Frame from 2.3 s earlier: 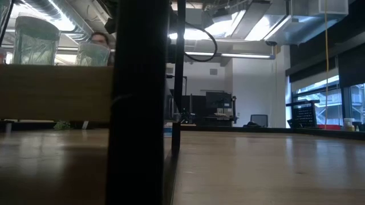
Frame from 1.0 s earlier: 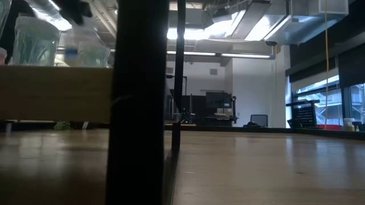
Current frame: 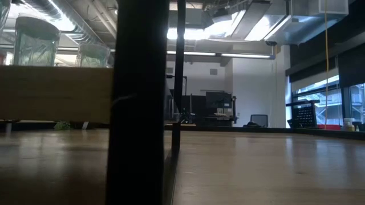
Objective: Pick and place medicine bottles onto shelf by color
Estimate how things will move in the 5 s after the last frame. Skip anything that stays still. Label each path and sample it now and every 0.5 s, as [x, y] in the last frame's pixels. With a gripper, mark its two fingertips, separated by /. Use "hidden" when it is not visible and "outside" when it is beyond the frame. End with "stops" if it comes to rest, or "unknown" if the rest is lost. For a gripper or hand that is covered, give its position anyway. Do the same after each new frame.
robot's left gripper: outside outside outside outside outside outside outside outside outside outside [81, 4]/outside

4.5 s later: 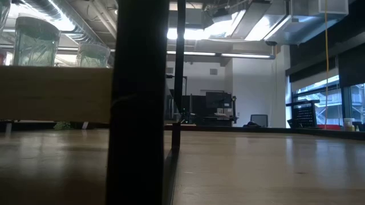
robot's left gripper: outside [81, 4]/outside outside outside outside outside outside [83, 23]/[83, 23] [87, 32]/[87, 32] [89, 38]/[89, 37] [89, 38]/[89, 37]
robot's right gripper: outside outside outside outside outside outside outside/[291, 8] [303, 15]/[292, 27] [292, 42]/[282, 52] stops

